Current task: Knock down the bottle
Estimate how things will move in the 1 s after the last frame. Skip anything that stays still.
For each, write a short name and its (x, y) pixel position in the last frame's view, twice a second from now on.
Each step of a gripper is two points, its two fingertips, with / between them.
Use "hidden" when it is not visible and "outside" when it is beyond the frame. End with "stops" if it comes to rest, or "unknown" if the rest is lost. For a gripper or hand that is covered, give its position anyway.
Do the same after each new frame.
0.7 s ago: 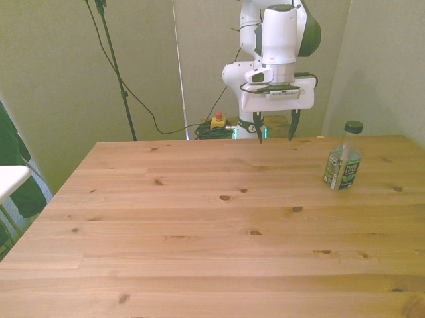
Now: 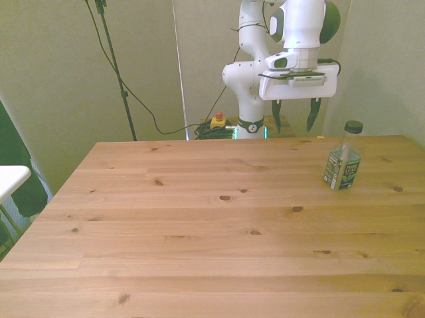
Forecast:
robot gripper: (280, 133)/(308, 131) (304, 129)/(321, 129) (329, 128)/(335, 128)

